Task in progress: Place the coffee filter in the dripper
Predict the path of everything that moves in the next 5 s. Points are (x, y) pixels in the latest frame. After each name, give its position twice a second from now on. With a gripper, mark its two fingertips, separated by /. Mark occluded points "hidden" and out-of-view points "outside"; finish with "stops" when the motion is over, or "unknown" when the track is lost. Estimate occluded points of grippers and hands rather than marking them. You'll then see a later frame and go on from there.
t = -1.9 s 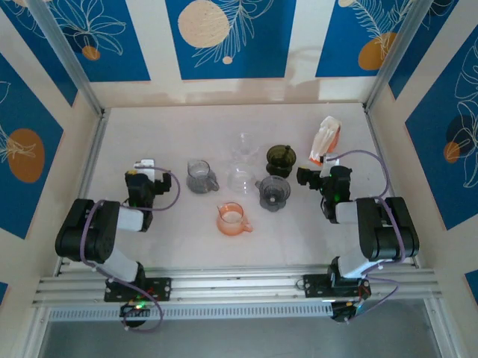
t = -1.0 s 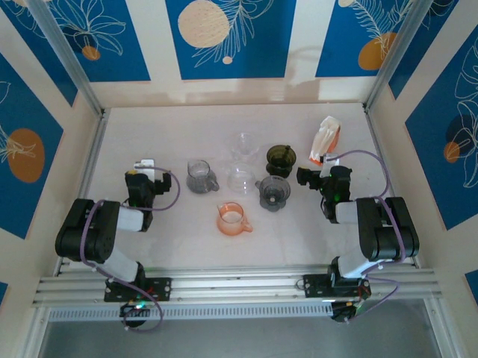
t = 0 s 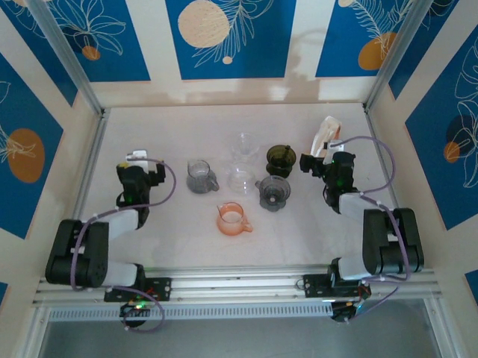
gray coffee dripper: (274, 193) (274, 193) (274, 193) (274, 193) (265, 194) (256, 196) (237, 202) (231, 204) stops
robot's left gripper: (128, 164)/(156, 162) (104, 174)/(124, 153) (142, 166)/(156, 147) (164, 177)/(174, 161) (172, 178)/(180, 162) (176, 186)/(190, 175) (172, 183)/(188, 174) stops
robot's right gripper: (306, 155)/(331, 156) (322, 147)/(344, 161) (292, 159)/(314, 169) (282, 180)/(295, 185) (285, 188)/(288, 189) (289, 187)/(290, 187) (247, 193)/(248, 193) (245, 193)/(245, 193) (245, 193)/(246, 193) (244, 194)/(244, 194) (238, 194)/(251, 193)

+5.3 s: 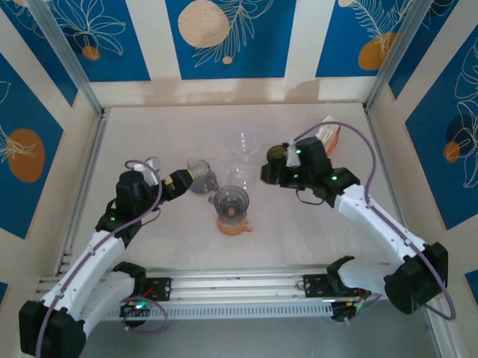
white and orange filter pack: (325, 140) (325, 140) (325, 140) (324, 141) (320, 141) (314, 141) (309, 140) (307, 143) stops
robot's right gripper: (262, 174)/(275, 175) (312, 151)/(322, 156) (324, 150)/(333, 155) (325, 147)/(331, 150) (328, 148)/(329, 148) (317, 147)/(318, 147) (316, 146)/(317, 146) (315, 149)/(316, 149) (312, 149)/(321, 150) (300, 132)/(307, 133) (306, 135)/(310, 137)

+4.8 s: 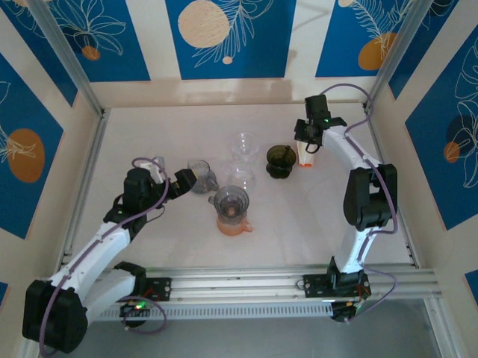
white paper coffee filter: hidden hidden hidden hidden hidden hidden (307, 152) (249, 189) (238, 200) (233, 201) (232, 200)
robot's right gripper: (302, 133)/(306, 134) (308, 134)/(313, 136) (308, 135)/(313, 137) (309, 135)/(312, 136) (311, 132)/(311, 132) (314, 133)/(314, 133) (306, 137)/(306, 137) (256, 183)/(256, 183) (236, 193)/(237, 193) (221, 197)/(222, 196) (220, 200)/(225, 197)

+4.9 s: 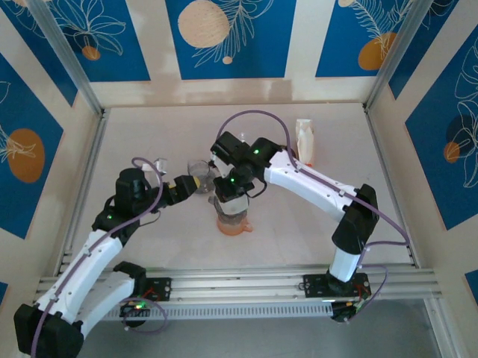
robot's left gripper: (185, 188)/(199, 182) (202, 191)/(215, 190) (208, 201)/(222, 203) (207, 202)/(221, 203) (208, 201)/(223, 202) (209, 199)/(221, 200) (207, 202)/(217, 203) stops
robot's right gripper: (222, 198)/(224, 198) (229, 194)/(242, 188) (240, 193)/(254, 189) (240, 194)/(250, 192) (243, 195)/(253, 192) (243, 196)/(252, 192) (243, 195)/(254, 191) (246, 198)/(258, 194) (234, 193)/(251, 187) (234, 203)/(252, 196) (234, 208)/(252, 200)

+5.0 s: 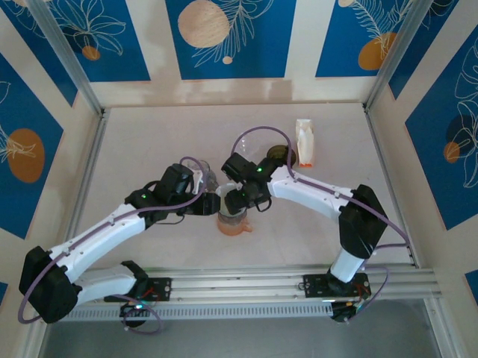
robot's left gripper: (208, 203)/(220, 204) (206, 201)/(222, 201) (203, 200)/(217, 199) (203, 199)/(216, 199) (203, 200)/(217, 199) (203, 200)/(217, 199) (204, 200)/(217, 199) (204, 200)/(217, 199) (204, 200)/(218, 199) (204, 199)/(220, 198) (187, 182)/(200, 177)
robot's right gripper: (234, 208)/(252, 200) (234, 208)/(251, 200) (233, 209)/(250, 201) (231, 204)/(249, 196) (244, 197)/(262, 191) (241, 196)/(260, 190) (236, 204)/(255, 197) (242, 205)/(261, 198) (242, 202)/(262, 196) (247, 197)/(266, 191) (254, 196)/(274, 192)

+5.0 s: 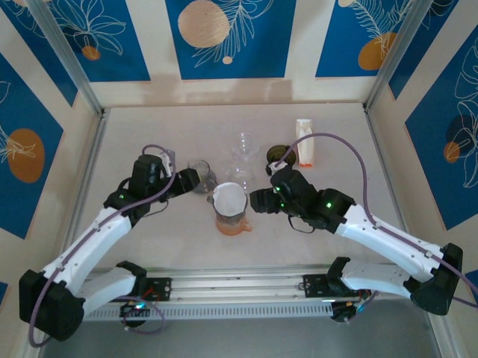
gray coffee dripper: (229, 204) (229, 204) (229, 204) (229, 204) (229, 204) (229, 204) (226, 202) (221, 197) (210, 187) (196, 175) (188, 167)
orange glass pitcher: (233, 219) (233, 219) (233, 219) (233, 219) (233, 219) (233, 219) (230, 217) (224, 212) (215, 204) (202, 192) (195, 184)
gray glass pitcher: (201, 177) (201, 177) (201, 177) (200, 178) (198, 182) (195, 194) (191, 202) (185, 209) (180, 214) (179, 216) (178, 218)
white paper coffee filter: (229, 199) (229, 199) (229, 199) (229, 199) (229, 199) (229, 199) (226, 196) (221, 191) (211, 181) (197, 169) (188, 161)
robot's left gripper: (186, 182)/(199, 177) (184, 176)/(196, 169) (183, 172)/(192, 167) (184, 174)/(188, 172) (185, 176)/(186, 176) (180, 188)/(181, 188) (173, 198)/(173, 198) (169, 205)/(169, 205) (163, 210)/(163, 210) (162, 213)/(162, 213) (161, 214)/(162, 214)
robot's right gripper: (254, 196)/(274, 192) (259, 199)/(278, 195) (269, 207)/(288, 204) (273, 221)/(291, 219) (264, 239)/(277, 238) (250, 244)/(257, 244) (242, 238)/(247, 238) (233, 226)/(238, 226) (222, 212)/(227, 213) (210, 200)/(215, 201) (197, 186)/(202, 187)

